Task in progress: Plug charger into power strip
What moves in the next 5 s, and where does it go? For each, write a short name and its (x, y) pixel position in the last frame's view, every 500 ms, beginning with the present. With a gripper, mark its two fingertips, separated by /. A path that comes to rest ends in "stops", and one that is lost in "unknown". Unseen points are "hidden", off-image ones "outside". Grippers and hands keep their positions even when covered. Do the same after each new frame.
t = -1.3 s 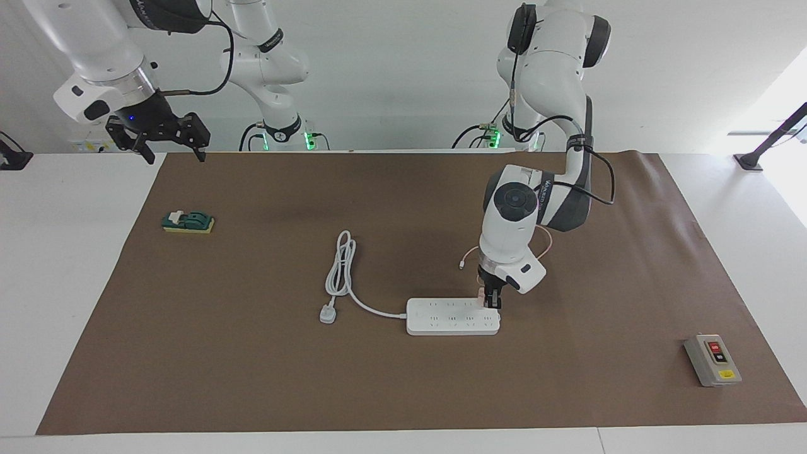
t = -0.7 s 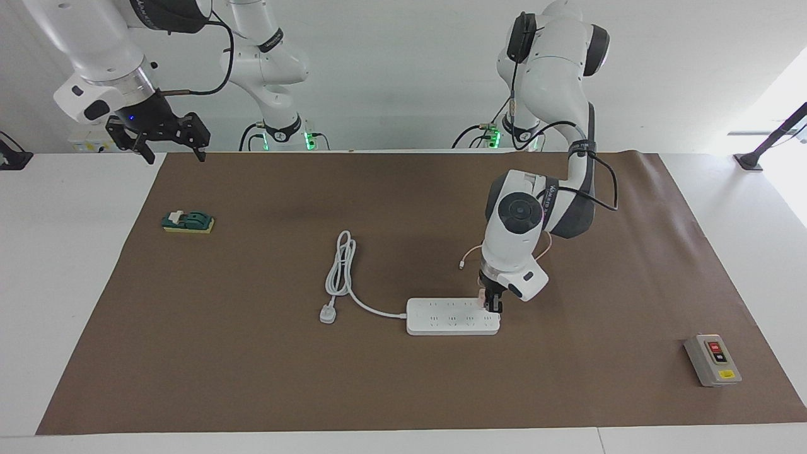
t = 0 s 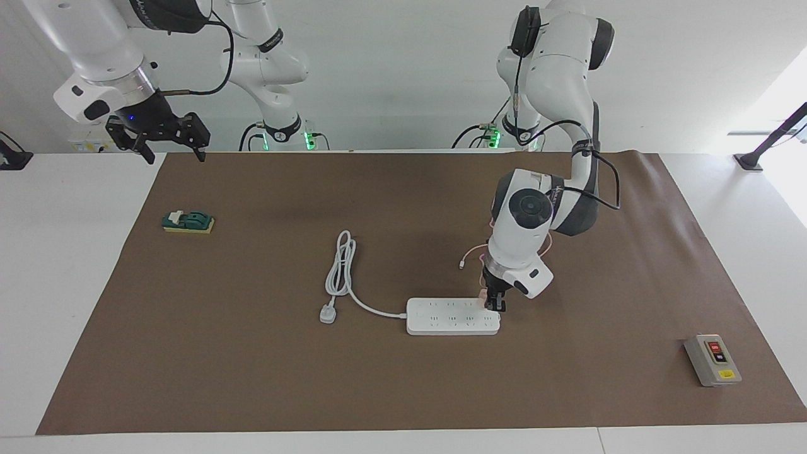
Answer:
robot's left gripper: (491, 306)/(490, 295) (491, 307)/(490, 296) (491, 308)/(491, 296) (509, 323)/(506, 289) (554, 298)/(561, 264) (610, 275)/(627, 246) (646, 239)/(670, 214) (629, 213)/(654, 190) (609, 220)/(638, 201) (601, 215)/(633, 199) (595, 173)/(634, 165)

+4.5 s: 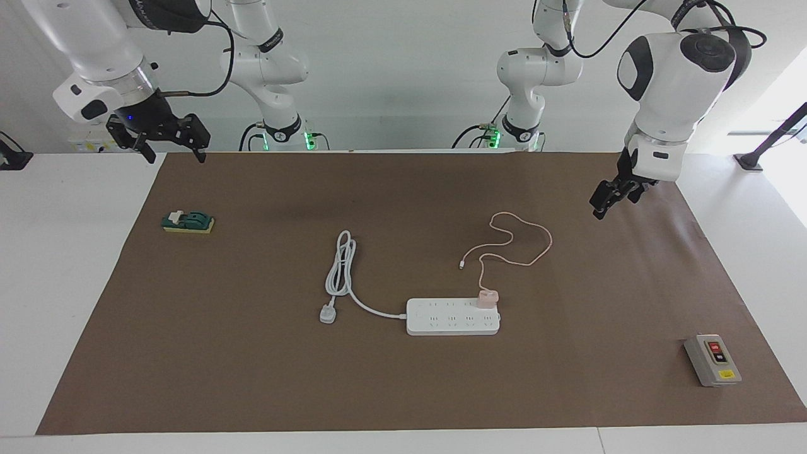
robot's left gripper: (601, 214)/(633, 199) (595, 172)/(634, 164) (594, 161)/(635, 155) (583, 164)/(622, 161) (586, 168)/(626, 165) (587, 166)/(627, 163) (588, 165)/(629, 161) stops

